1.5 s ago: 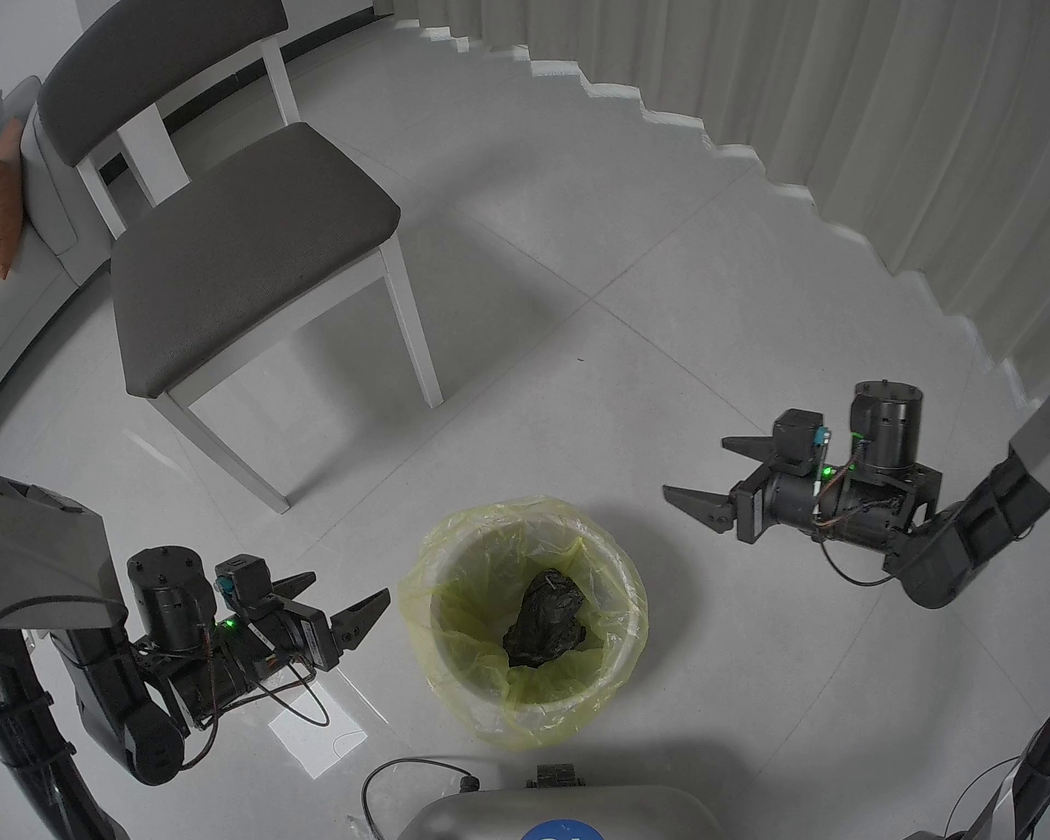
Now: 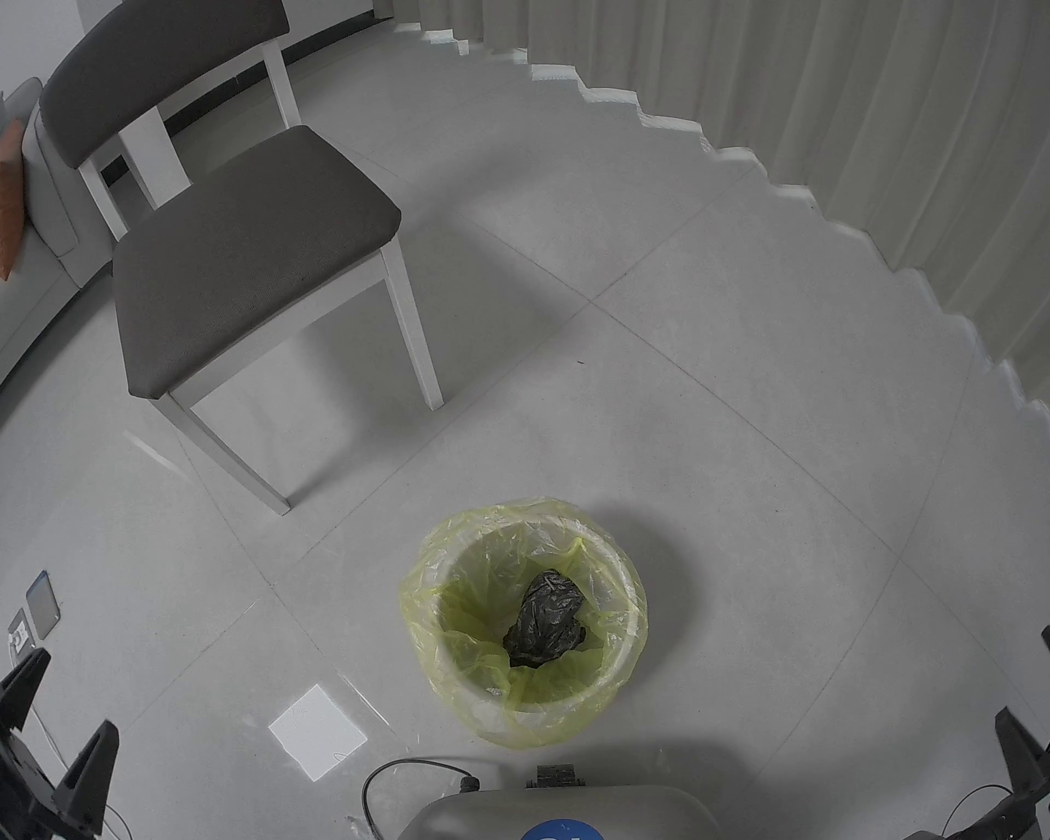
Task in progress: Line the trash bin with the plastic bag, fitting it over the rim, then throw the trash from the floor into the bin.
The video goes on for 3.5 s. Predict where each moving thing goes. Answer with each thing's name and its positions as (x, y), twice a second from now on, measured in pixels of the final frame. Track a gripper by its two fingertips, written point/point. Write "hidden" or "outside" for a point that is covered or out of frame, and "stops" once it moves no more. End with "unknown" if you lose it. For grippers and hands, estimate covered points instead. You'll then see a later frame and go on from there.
robot's left gripper: (52, 663)/(118, 736) (24, 667)/(94, 731) (56, 709)/(131, 745) stops
robot's right gripper: (1006, 700)/(1046, 626) (978, 724)/(1030, 664) (986, 707)/(1035, 666) (968, 733)/(1019, 677) (998, 692)/outside (978, 718)/(1034, 662) (997, 693)/outside (997, 693)/(1048, 663)

